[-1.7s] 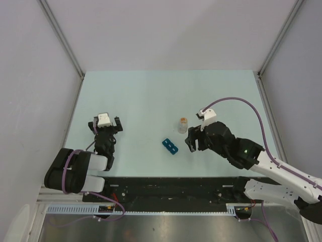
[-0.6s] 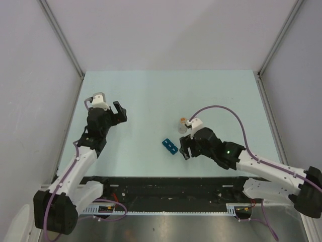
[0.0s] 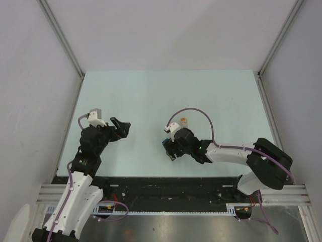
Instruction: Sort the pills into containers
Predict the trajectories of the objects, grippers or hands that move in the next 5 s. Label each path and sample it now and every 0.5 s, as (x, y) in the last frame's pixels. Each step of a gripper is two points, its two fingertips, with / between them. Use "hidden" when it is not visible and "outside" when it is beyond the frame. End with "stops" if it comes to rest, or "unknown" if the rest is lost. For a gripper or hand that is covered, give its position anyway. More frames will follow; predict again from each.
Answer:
teal pill organizer: (170, 146) (169, 146) (167, 147) (162, 151) (164, 151) (166, 151) (166, 150) (166, 151) stops
robot's left gripper: (115, 127)/(129, 124) (117, 132)/(131, 128) (124, 133)/(137, 129) (145, 142)/(154, 141) (157, 148)/(163, 147) (163, 147)/(166, 147) (163, 145)/(166, 146) stops
robot's right gripper: (167, 153)/(177, 144) (170, 152)/(175, 148) (167, 153)/(172, 147) (165, 159)/(169, 152) (166, 159)/(171, 152) (166, 159)/(171, 152) (166, 158)/(170, 151) (168, 158)/(171, 151) (174, 148)/(178, 142) (175, 144)/(181, 139) (184, 137)/(191, 132)

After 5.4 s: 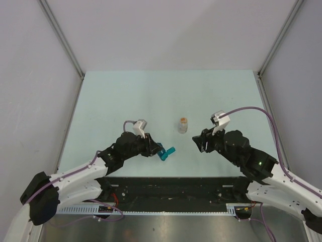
clear pill bottle: (183, 126) (183, 126) (183, 126) (183, 126) (183, 126) (182, 126) (182, 126) (169, 138) (168, 141) stops
orange-topped bottle cap: (184, 120) (184, 120) (184, 120) (184, 120) hidden hidden hidden (173, 133) stops
robot's left gripper: (159, 146)/(162, 147) (161, 149)/(164, 150) (156, 147)/(168, 150) (146, 134)/(160, 136) (141, 138)/(155, 140) (140, 141)/(154, 142) (141, 141)/(154, 143) (152, 140)/(164, 150) (162, 142)/(174, 156) (168, 144)/(174, 152) (169, 144)/(175, 152)
robot's right gripper: (194, 137)/(201, 133) (194, 138)/(203, 134) (193, 138)/(202, 134) (189, 131)/(198, 129) (174, 121)/(188, 118) (178, 126)/(188, 123) (177, 125)/(185, 123) (166, 141)/(171, 135) (166, 146)/(170, 141) (166, 146)/(169, 141) (167, 139)/(172, 133)

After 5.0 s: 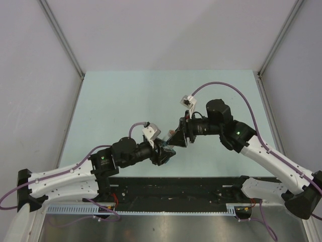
clear pill bottle: (168, 140) (168, 140) (167, 139) (167, 139) (168, 139) (169, 143) (169, 146) (170, 150) (171, 146) stops
orange-topped bottle cap: (172, 133) (171, 132) (171, 131) (171, 131) (171, 131) (172, 133) (173, 137) (174, 140) (174, 137) (174, 136) hidden
robot's left gripper: (169, 144)/(176, 152) (168, 143)/(175, 150) (168, 141)/(175, 148) (169, 140)/(176, 147) (169, 141)/(176, 147) (174, 145)/(179, 154) (176, 153)/(179, 163) (177, 153)/(179, 163) (175, 148)/(179, 157) stops
robot's right gripper: (167, 142)/(171, 136) (164, 125)/(171, 119) (167, 126)/(175, 124) (165, 126)/(173, 125) (165, 126)/(171, 125) (167, 133)/(170, 128) (171, 145)/(170, 137) (172, 143)/(170, 128) (175, 111)/(182, 106) (165, 128)/(176, 126) (167, 129)/(176, 128)

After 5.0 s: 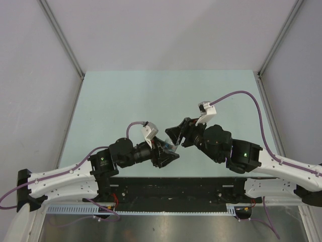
clear pill bottle: (171, 145) (171, 145) (173, 149) (173, 150) (174, 150) (173, 148) (172, 147) (171, 148) (171, 150) (171, 154) (172, 155)
orange-topped bottle cap: hidden hidden (178, 140) (178, 141) (178, 142) (177, 140) (177, 139) hidden hidden (174, 146) (176, 147)
robot's left gripper: (174, 147)/(179, 155) (174, 147)/(179, 155) (178, 151)/(181, 160) (180, 154)/(182, 164) (180, 154)/(182, 164) (179, 151)/(182, 160) (177, 151)/(181, 159) (176, 150)/(180, 159) (176, 151)/(180, 160) (178, 157)/(180, 167) (178, 157)/(179, 168)
robot's right gripper: (167, 129)/(176, 128) (168, 131)/(175, 130) (172, 138)/(175, 133) (171, 146)/(171, 137) (174, 156)/(169, 134) (178, 113)/(187, 105) (169, 130)/(184, 125) (167, 133)/(176, 130) (165, 137)/(172, 133) (164, 150)/(167, 140) (168, 153)/(168, 142)

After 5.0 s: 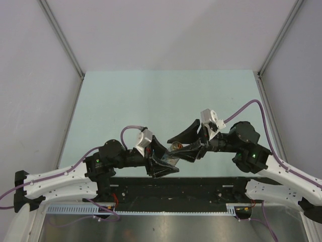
orange-topped bottle cap: (176, 147) (176, 148) (175, 147) (177, 144) (177, 143) hidden hidden hidden hidden (181, 142) (188, 134)
robot's right gripper: (168, 153)/(168, 142) (168, 155)/(166, 145) (167, 158)/(163, 143) (167, 157)/(163, 136) (168, 131)/(172, 114) (171, 126)/(180, 122) (163, 135)/(177, 132) (166, 134)/(180, 132) (168, 136)/(177, 134) (170, 140)/(177, 136) (175, 138)/(178, 130)

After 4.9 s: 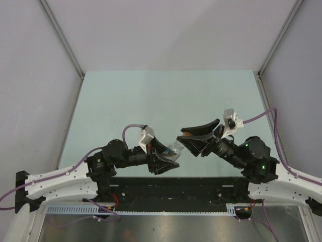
clear pill bottle: (173, 152) (172, 151) (166, 151) (166, 156) (162, 158) (159, 158) (159, 162) (160, 162) (162, 161) (162, 161) hidden
orange-topped bottle cap: (187, 135) (191, 132) (201, 129) (206, 130) (208, 134) (208, 136) (209, 139) (210, 140) stops
robot's left gripper: (177, 154)/(179, 164) (176, 155)/(178, 164) (170, 151)/(172, 161) (167, 160)/(171, 167) (160, 162)/(166, 168) (154, 164)/(161, 170) (153, 168)/(160, 174) stops
robot's right gripper: (177, 136)/(181, 130) (182, 132)/(186, 124) (192, 128)/(197, 122) (196, 129)/(203, 125) (200, 133)/(206, 129) (199, 136)/(206, 131) (200, 139)/(207, 134) (201, 140)/(208, 135) stops

